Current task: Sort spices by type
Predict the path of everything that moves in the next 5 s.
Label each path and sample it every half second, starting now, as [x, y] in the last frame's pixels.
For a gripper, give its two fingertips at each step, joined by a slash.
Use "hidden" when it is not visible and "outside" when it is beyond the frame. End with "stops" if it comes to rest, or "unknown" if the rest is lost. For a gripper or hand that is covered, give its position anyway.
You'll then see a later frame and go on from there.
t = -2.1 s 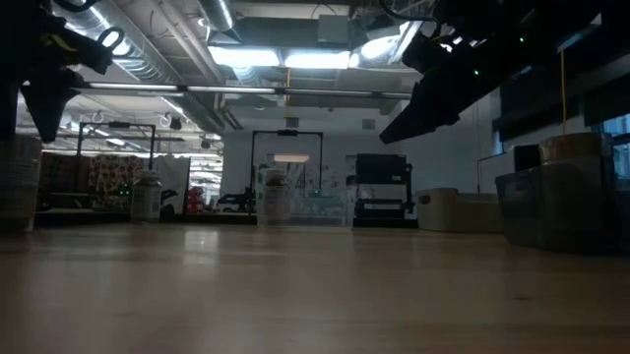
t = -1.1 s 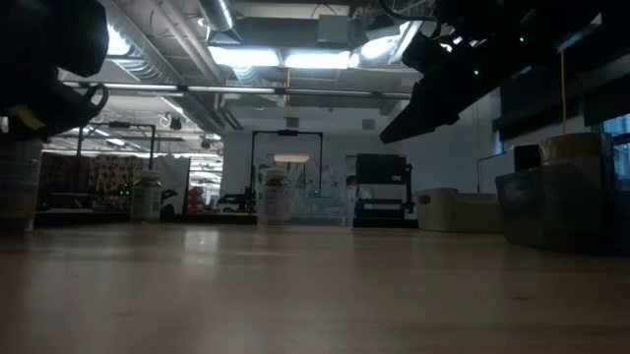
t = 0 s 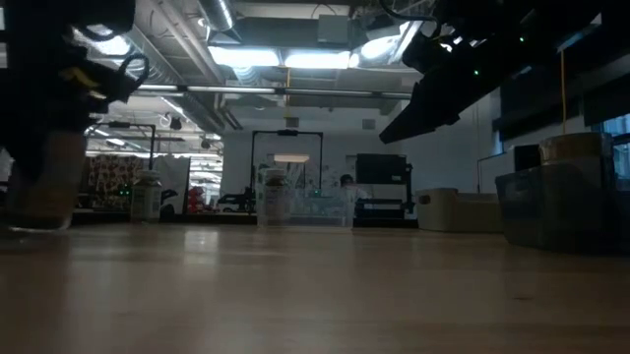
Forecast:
spice jar with gold lid: [46, 181] [148, 143] [239, 126] [315, 134] [398, 115] [391, 150] [367, 177] [369, 188] [364, 192] stops
robot's left gripper: [71, 174]/[42, 179] [160, 144]/[150, 136] [244, 132]/[244, 120] [320, 136]/[330, 130] [396, 114]/[411, 108] [385, 152]/[397, 149] [362, 182]/[370, 183] [371, 181]/[382, 181] [337, 132]/[343, 130] [301, 148]/[305, 149] [322, 153]/[333, 153]
robot's right gripper: [380, 139]/[383, 141] [388, 118]/[388, 123] [419, 51]/[422, 62] [428, 40]/[429, 54] [435, 24]/[439, 38] [438, 40]/[433, 54] [422, 78]/[417, 86] [421, 82]/[417, 90] [419, 78]/[416, 88] [382, 103]/[377, 121] [360, 140]/[358, 152]

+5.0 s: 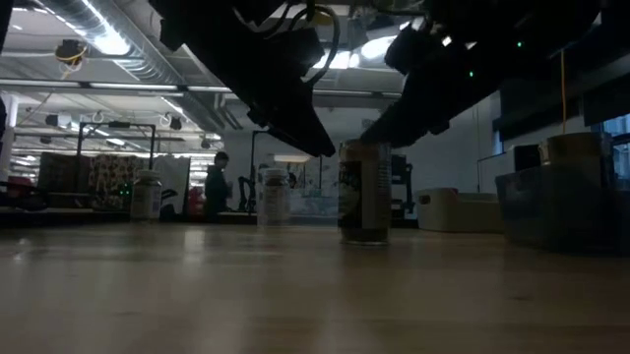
spice jar with gold lid: [364, 192] [366, 187] [377, 163] [443, 101] [508, 101] [521, 132] [527, 159] [524, 180] [527, 193] [533, 193] [533, 193]
robot's left gripper: [322, 153]/[333, 153] [326, 150]/[338, 149] [315, 152]/[324, 152] [309, 155]/[318, 156] [306, 159]/[315, 160] [307, 159]/[316, 160] [307, 159]/[316, 160] [307, 159]/[316, 160] [307, 159]/[316, 160] [306, 160]/[315, 161] [287, 136]/[301, 133]
robot's right gripper: [360, 140]/[358, 152] [350, 160]/[351, 166] [363, 129]/[361, 137] [432, 67]/[427, 83] [494, 66]/[488, 85] [513, 99]/[508, 114] [510, 124]/[508, 136] [501, 163]/[502, 170] [503, 162]/[502, 170] [472, 99]/[475, 116] [414, 100]/[417, 114]

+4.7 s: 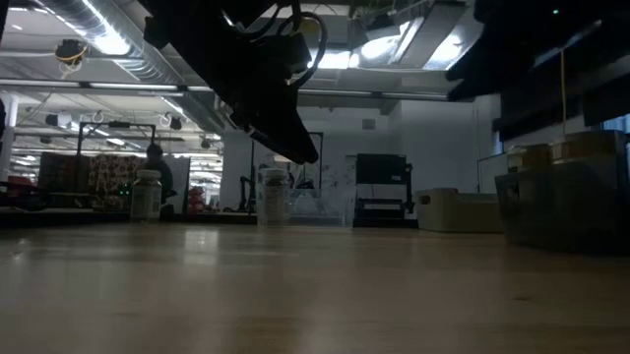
white-capped spice bottle: [146, 197] [146, 197] [146, 197] [146, 197] [146, 197] [146, 197] [157, 197] [164, 196] [180, 183] [224, 148] [273, 119]
robot's left gripper: [305, 160]/[316, 159] [254, 113]/[273, 114] [195, 124]/[219, 135] [163, 140]/[187, 153] [152, 161]/[175, 177] [147, 174]/[168, 192] [150, 188]/[171, 203] [162, 194]/[180, 205] [176, 187]/[187, 194] [228, 143]/[240, 144] [279, 115]/[289, 112]
robot's right gripper: [445, 78]/[448, 99] [399, 126]/[403, 132] [380, 163]/[386, 161] stops

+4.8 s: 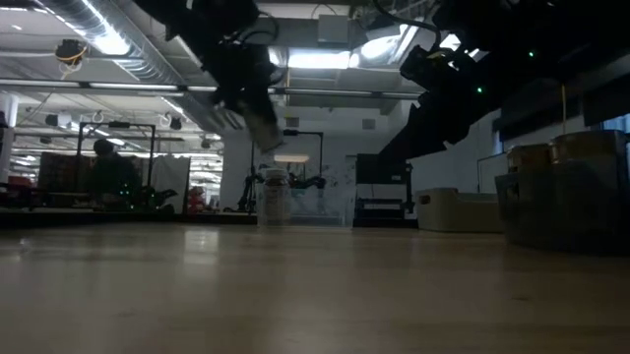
white-capped spice bottle: [260, 124] [293, 111] [312, 134] [306, 177] [305, 194] [304, 197] [303, 195] [302, 193] [300, 194] [297, 197] [296, 199]
white-capped spice bottle: [276, 198] [276, 198] [276, 198] [276, 198] [276, 198] [275, 198] [275, 198] [274, 198] [271, 198] [266, 198] [258, 198]
clear plastic bin: [305, 206] [305, 206] [305, 206] [305, 206] [305, 206] [305, 206] [305, 206] [304, 206] [301, 206] [296, 206] [289, 206]
robot's left gripper: [264, 123]/[275, 121] [297, 107]/[307, 104] [314, 131]/[325, 131] [307, 177]/[318, 178] [305, 190]/[316, 193] [303, 189]/[317, 192] [296, 193]/[311, 197] [300, 192]/[309, 196] [291, 186]/[303, 186] [290, 192]/[304, 192] [285, 176]/[300, 177]
robot's right gripper: [375, 161]/[382, 159] [375, 161]/[382, 158] [377, 163]/[382, 160] [377, 180]/[382, 173] [374, 180]/[379, 174] stops

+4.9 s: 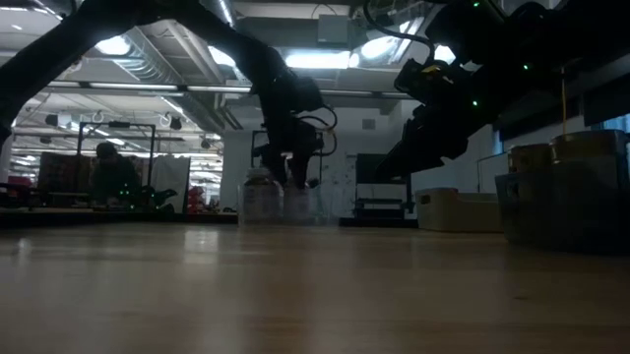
robot's left gripper: [286, 187]/[301, 188] [280, 112]/[292, 107] [231, 36]/[236, 18] outside outside outside outside outside outside outside outside

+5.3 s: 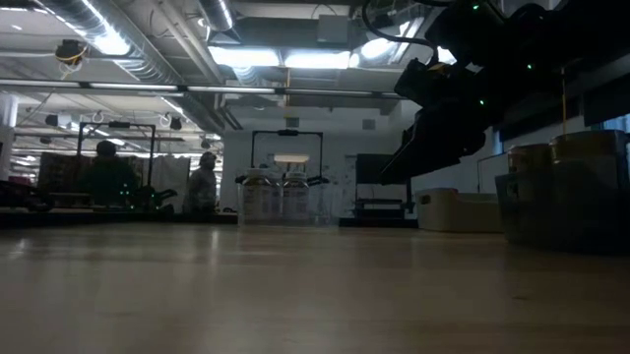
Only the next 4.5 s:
white-capped spice bottle: hidden hidden [147, 114] [254, 119] [294, 135] [288, 168] [279, 192] [276, 197] stops
robot's left gripper: outside outside [143, 101]/[145, 92] [259, 101]/[267, 94] [280, 124]/[290, 122] [274, 157]/[286, 158] [266, 180]/[278, 184] [265, 182]/[279, 186] [270, 150]/[285, 151] [267, 56]/[278, 42]
robot's right gripper: [379, 181]/[377, 181] [378, 181]/[378, 181] [379, 182]/[379, 183] [378, 180]/[378, 181] [379, 181]/[377, 182] [389, 191]/[384, 190] stops

